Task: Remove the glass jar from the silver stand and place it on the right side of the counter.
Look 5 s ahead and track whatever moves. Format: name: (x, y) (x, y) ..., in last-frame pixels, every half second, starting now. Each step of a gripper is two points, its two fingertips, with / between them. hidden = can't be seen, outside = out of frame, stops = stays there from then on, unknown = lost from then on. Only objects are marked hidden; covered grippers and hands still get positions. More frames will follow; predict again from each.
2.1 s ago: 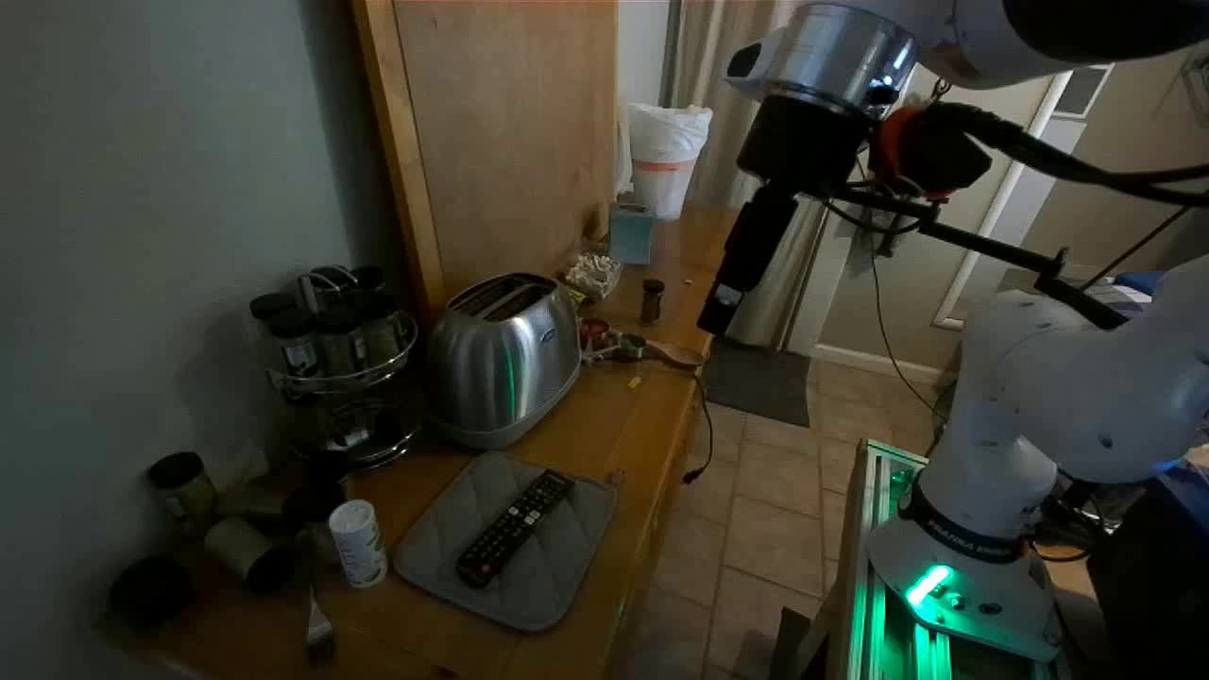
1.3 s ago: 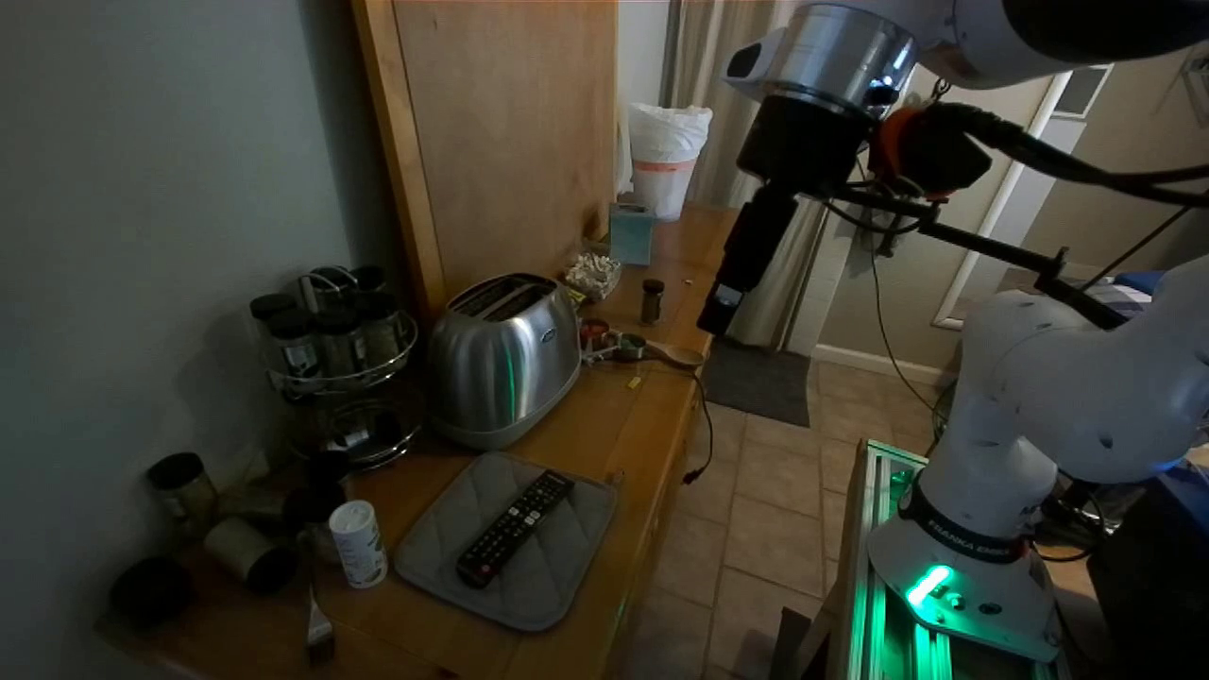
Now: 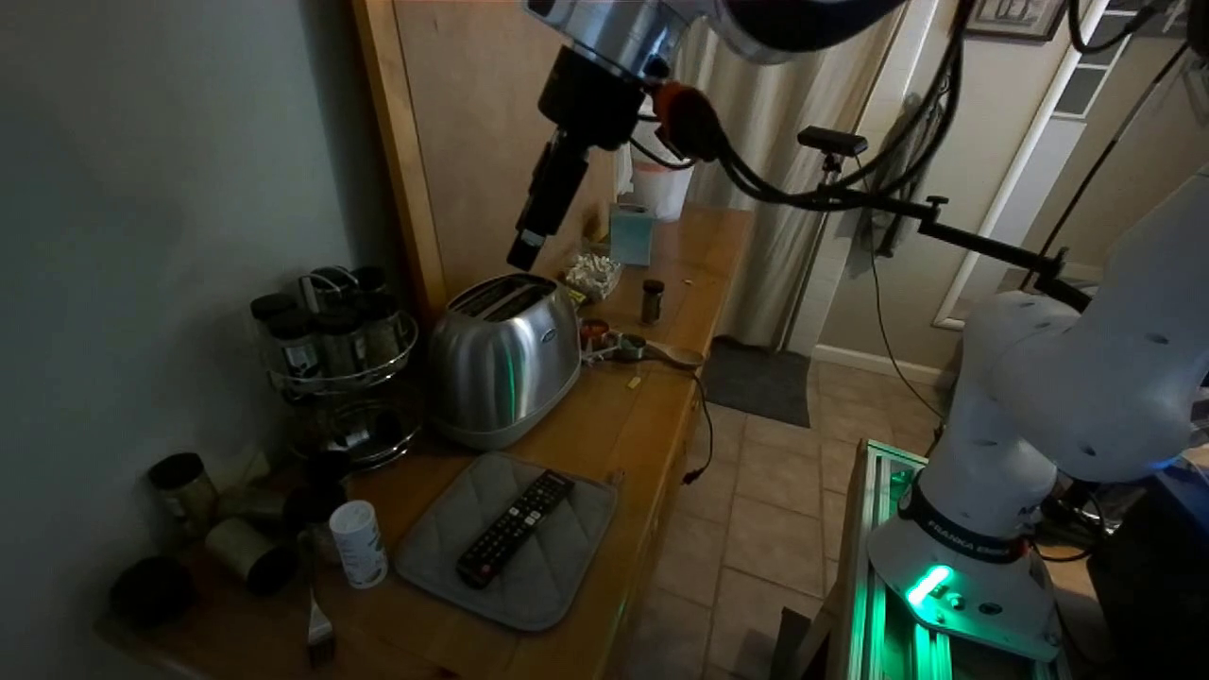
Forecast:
gripper: (525, 232)/(518, 263) (471, 243)/(473, 278) (432, 257)/(433, 297) (431, 259)/(430, 298) (427, 265)/(430, 306) (416, 277)/(424, 319) (404, 277)/(412, 318) (397, 283)/(403, 319) (389, 289)/(393, 323) (383, 297)/(387, 327) (379, 305)/(384, 331)

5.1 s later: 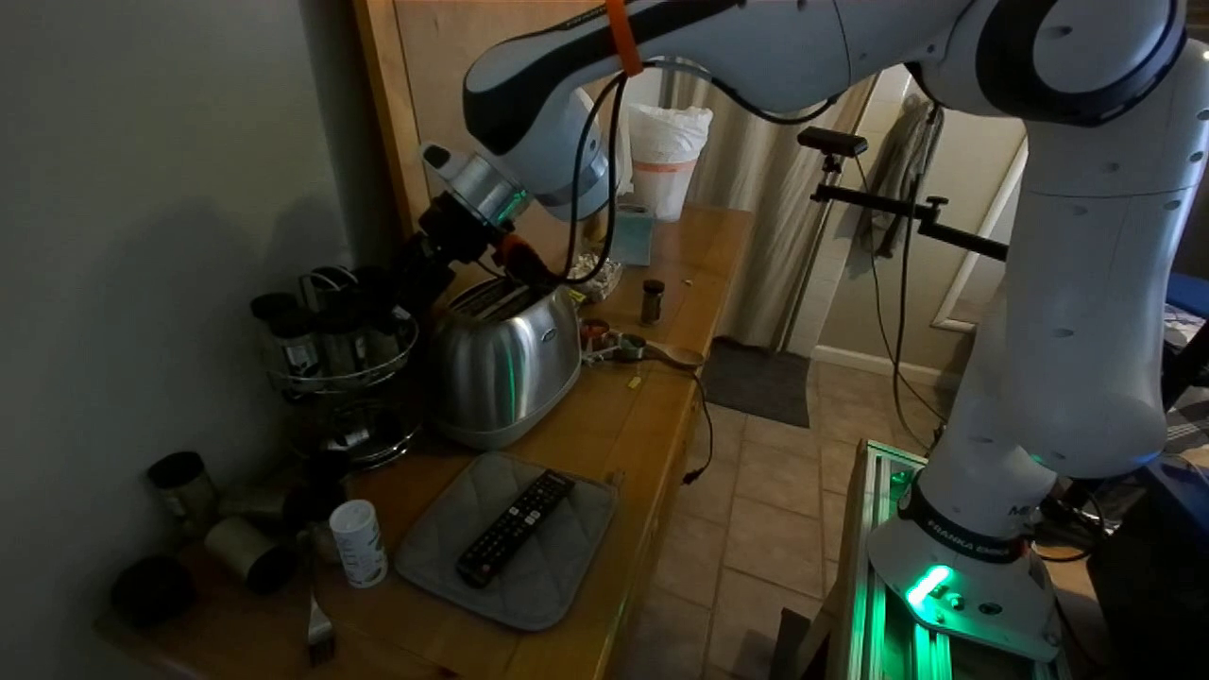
glass spice jar with black lid: (380, 332) (378, 332) (375, 327) (373, 289) (382, 243) (454, 222) (526, 202) (578, 193) (606, 197) (630, 204) (647, 211)
gripper: (377, 305)/(383, 331) (370, 312)/(374, 331) (371, 311)/(373, 325) (359, 277)/(362, 292) (367, 215)/(366, 229) (432, 196)/(430, 208) (519, 174)/(512, 185) (597, 173)/(584, 180) (632, 179)/(618, 184) (632, 182)/(617, 187) (656, 195)/(640, 197)

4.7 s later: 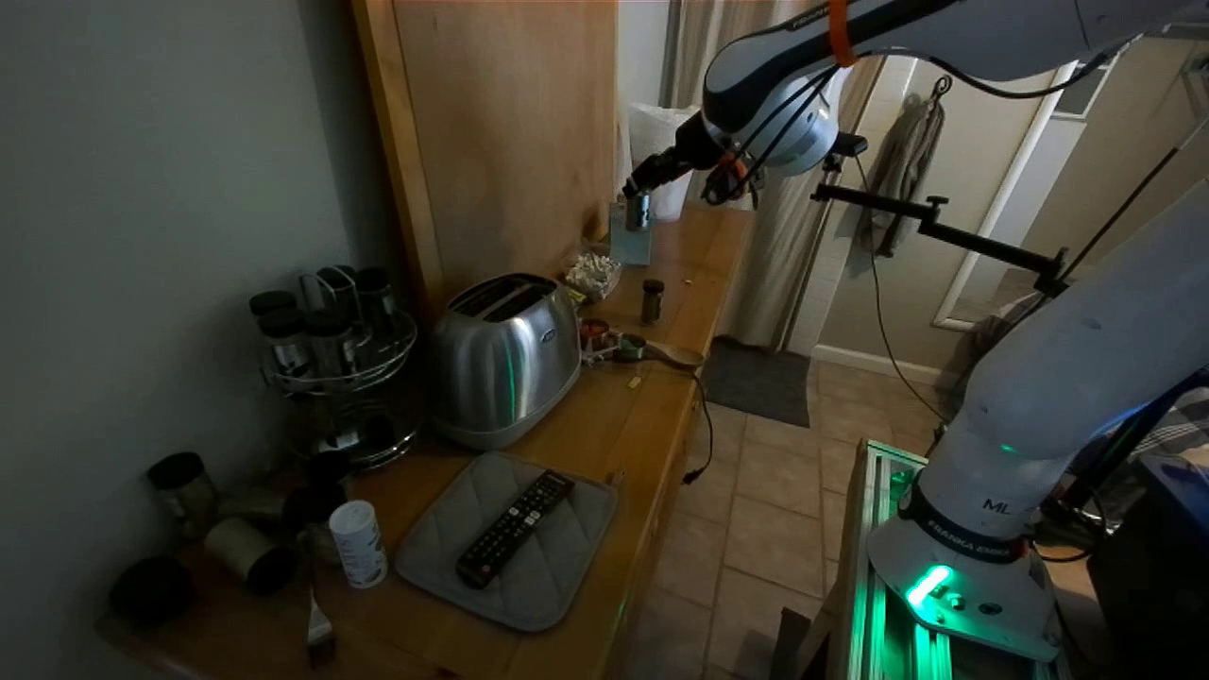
glass spice jar with black lid: (637, 210) (656, 212) (667, 219) (676, 243) (676, 266) (670, 274) stops
gripper: (641, 190)/(626, 194) (662, 196)/(646, 198) (673, 203)/(656, 205) (683, 229)/(665, 231) (681, 256)/(663, 258) (674, 260)/(656, 261) (675, 265)/(658, 265) (682, 261)/(650, 262) (710, 253)/(675, 254) (732, 284)/(699, 290) (724, 264)/(693, 275)

